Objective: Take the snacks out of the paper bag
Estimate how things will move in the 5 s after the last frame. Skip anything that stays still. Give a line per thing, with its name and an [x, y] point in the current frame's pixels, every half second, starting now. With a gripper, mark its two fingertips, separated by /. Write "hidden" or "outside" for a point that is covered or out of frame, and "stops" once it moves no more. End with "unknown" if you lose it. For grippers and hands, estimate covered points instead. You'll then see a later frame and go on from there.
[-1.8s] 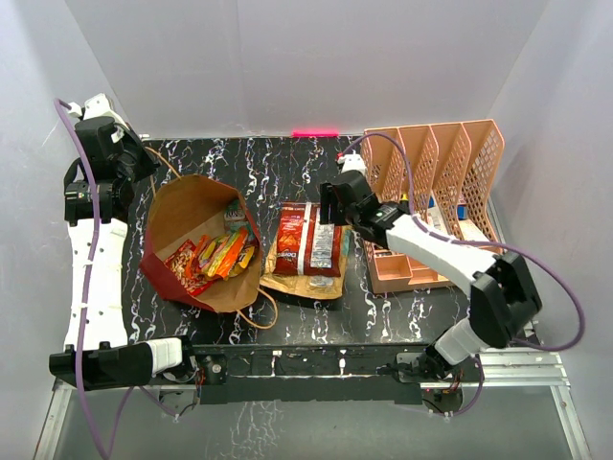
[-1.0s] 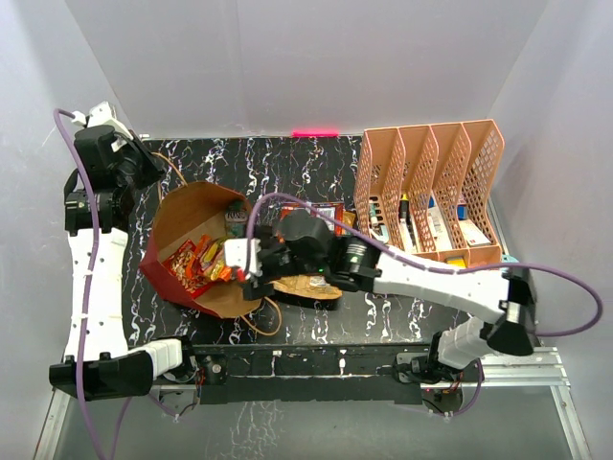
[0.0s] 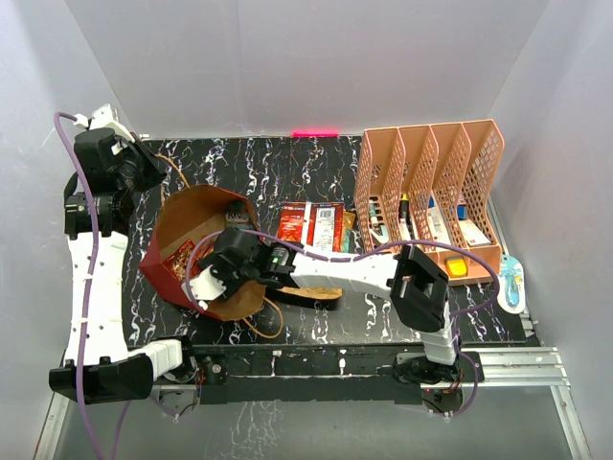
orange Fox's candy packet: hidden hidden [222, 266] [253, 255] [285, 242] [295, 228] [299, 227] [303, 234] stops
orange Fox's candy packet: [208, 261] [205, 261] [218, 267] [224, 263] stops
robot's right gripper: [224, 273]/[214, 256] [218, 270]/[208, 254] [210, 250]/[208, 247] [214, 229]/[215, 224] [312, 246]/[314, 242] [311, 226]/[312, 223] [310, 230]/[309, 224] [327, 252]/[326, 227] [297, 261]/[300, 248] [295, 262]/[300, 251] [315, 252]/[324, 240]

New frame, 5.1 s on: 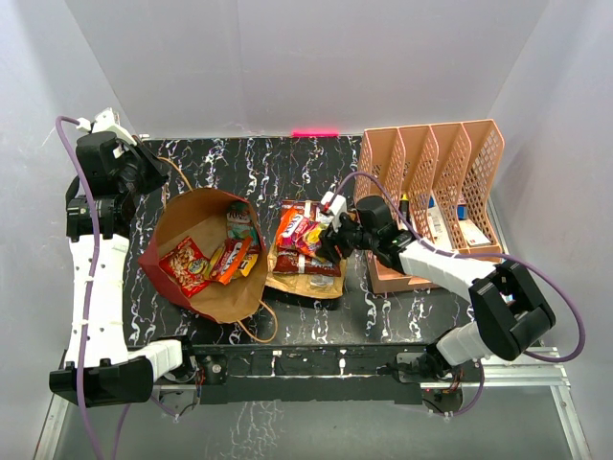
orange Fox's candy packet: [227, 261] [227, 261] [227, 261] [228, 261] [228, 263] hidden hidden [239, 239] [283, 254] [305, 247] [293, 247]
yellow M&M's packet: [244, 264] [244, 264] [244, 264] [244, 266] hidden hidden hidden [233, 269] stops
robot's left gripper: [168, 166]/[168, 165] [168, 166]/[169, 165] [168, 166]/[169, 165] [175, 169]/[175, 169] [179, 170]/[180, 170] [181, 171]/[182, 171] [181, 171]/[182, 171] [178, 172]/[179, 171] stops
robot's right gripper: [315, 252]/[324, 238] [311, 262]/[319, 244] [325, 249]/[336, 232] [271, 283]/[266, 254] [236, 286]/[224, 268] [235, 282]/[223, 267] [220, 271]/[218, 268] [213, 251]/[212, 248] [291, 262]/[291, 259] [318, 249]/[318, 246] [293, 245]/[293, 242]

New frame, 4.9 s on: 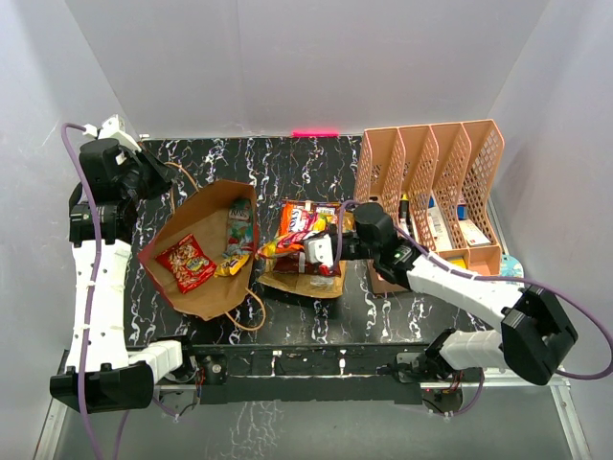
red paper bag: [202, 251] [202, 255] [202, 255] [202, 255] [202, 255] [203, 260] [203, 261] [207, 261] [208, 258] stops
orange Fox's candy packet: [292, 245] [300, 256] [305, 260] [306, 262] stops
yellow M&M's packet: [232, 264] [233, 267] [233, 267] [233, 267] [233, 267] [233, 271] hidden hidden hidden hidden [269, 255]
teal Fox's candy packet: [240, 227] [242, 229] [242, 229] [242, 229] [242, 229] [243, 231] [244, 232] [245, 237] [244, 241] [241, 246] [240, 248]
robot's right gripper: [294, 247]/[294, 244] [304, 264]/[303, 261] [310, 273]/[309, 267] [321, 292]/[317, 265] [311, 282]/[313, 255] [229, 280]/[227, 248] [235, 286]/[230, 260] [243, 273]/[240, 264] [241, 266]/[241, 264] [251, 268]/[251, 265] [304, 235]/[305, 232]

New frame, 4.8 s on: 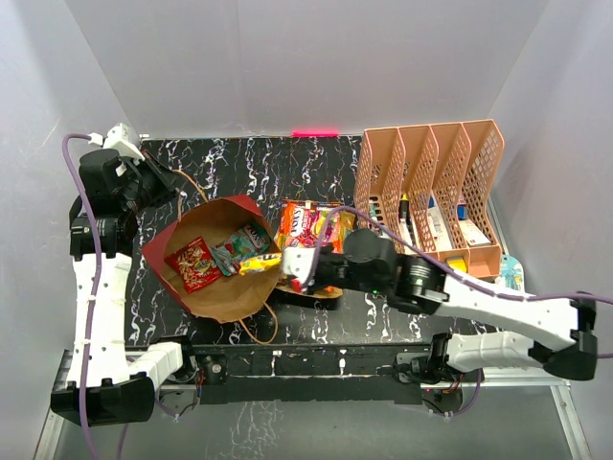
yellow M&M's packet: [262, 263] [284, 240] [301, 223] [304, 228] stops
robot's right gripper: [282, 260]/[282, 257] [334, 198]/[335, 195] [312, 220]/[313, 217] [315, 233]/[319, 215] [294, 291]/[293, 269] [232, 295]/[230, 272] [230, 289]/[228, 267] [236, 275]/[234, 254] [229, 268]/[229, 250] [225, 250]/[225, 246] [226, 252]/[226, 248]

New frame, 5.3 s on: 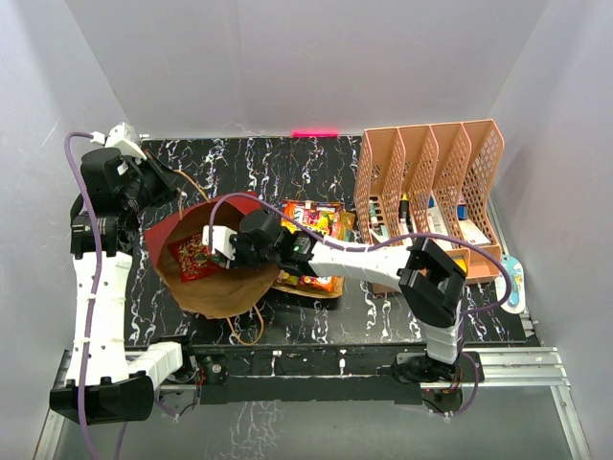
red paper bag: [213, 253] [212, 253] [212, 252] [212, 252] [211, 251] [208, 247] [203, 241] stops
orange Fox's candy packet: [309, 263] [309, 263] [309, 263] [309, 263] [309, 263] [307, 271] [298, 296] [292, 319] [291, 328] stops
teal Fox's candy packet: [237, 253] [247, 247] [287, 227] hidden hidden [313, 228] [310, 229] stops
robot's right gripper: [228, 259]/[229, 255] [219, 254]/[220, 250] [299, 223]/[302, 219] [311, 212]/[314, 209] [295, 216]/[297, 213] [280, 236]/[282, 233] [280, 241]/[284, 238] [278, 245]/[296, 223] [263, 271]/[272, 237] [262, 355]/[261, 319] [274, 346]/[280, 310]

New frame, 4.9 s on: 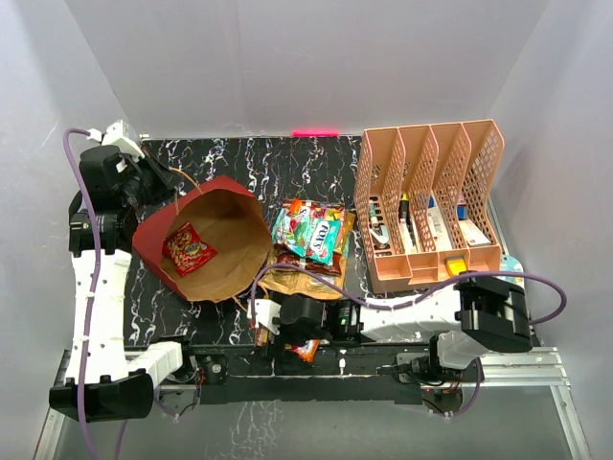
red paper bag: [203, 241] [203, 241] [204, 241] [204, 241] [205, 241] [206, 239] [202, 239] [197, 241] [200, 233] [203, 229] [206, 224]
orange Fox's candy packet: [291, 329] [291, 321] [292, 317] stops
small red snack packet: [189, 249] [189, 249] [189, 249] [190, 249] [192, 249] [192, 246] [198, 254] [213, 262] [243, 271] [264, 280] [284, 288]
robot's left gripper: [180, 176]/[181, 176] [181, 176]/[181, 176] [180, 179]/[181, 178] [182, 182]/[183, 182] [192, 188]/[192, 188] [193, 190]/[194, 190] [179, 188]/[180, 188] [170, 201]/[171, 201] [169, 166]/[170, 165] [163, 172]/[164, 172] [140, 198]/[151, 186]
robot's right gripper: [273, 349]/[278, 314] [283, 319]/[295, 289] [271, 326]/[274, 287] [220, 285]/[216, 254] [215, 277]/[203, 259] [200, 253]/[198, 250] [209, 243]/[209, 241] [228, 255]/[228, 252] [278, 264]/[278, 261] [296, 272]/[296, 269] [304, 285]/[304, 282]

